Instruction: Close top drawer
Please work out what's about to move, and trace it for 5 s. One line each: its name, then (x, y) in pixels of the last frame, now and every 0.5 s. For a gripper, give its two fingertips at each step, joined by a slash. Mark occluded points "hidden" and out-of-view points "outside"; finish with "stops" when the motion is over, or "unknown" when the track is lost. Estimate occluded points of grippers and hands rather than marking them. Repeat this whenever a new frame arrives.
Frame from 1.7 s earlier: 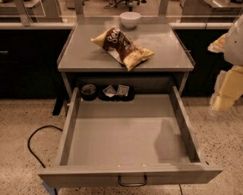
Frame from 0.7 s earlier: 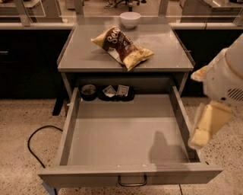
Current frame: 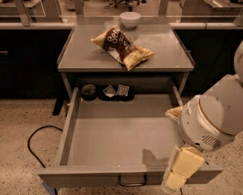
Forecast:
gray drawer with black handle: (128, 134) (128, 134) (128, 134) (128, 134) (128, 134) (128, 134) (128, 134) (128, 134) (128, 134) (128, 127) (128, 125)
robot gripper with yellow fingers: (166, 113)/(169, 190) (161, 122)/(166, 192) (156, 131)/(163, 193) (150, 144)/(159, 193) (143, 168)/(151, 193) (140, 173)/(149, 193) (135, 182)/(144, 193) (132, 187)/(142, 193) (134, 179)/(144, 193) (139, 165)/(146, 193) (143, 158)/(150, 193)

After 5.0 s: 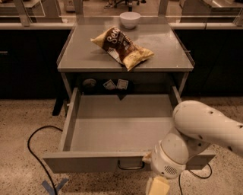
gray drawer with black handle: (128, 125) (127, 118) (127, 116) (126, 112) (126, 108) (126, 107) (126, 106) (126, 104) (125, 100) (125, 96) (125, 95)
robot gripper with yellow fingers: (143, 158)/(150, 193) (148, 150)/(152, 193) (148, 145)/(152, 189) (146, 136)/(149, 177) (145, 129)/(146, 169) (146, 129)/(147, 168) (150, 123)/(150, 160) (152, 119)/(151, 155) (151, 113)/(149, 144) (151, 106)/(147, 133) (150, 101)/(146, 126)

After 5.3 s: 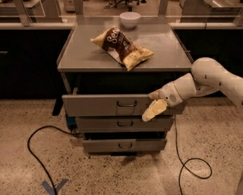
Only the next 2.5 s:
robot gripper with yellow fingers: (149, 95)/(145, 119) (149, 97)/(144, 121) (145, 103)/(140, 126) (147, 101)/(142, 121) (150, 99)/(144, 117) (153, 97)/(145, 115)

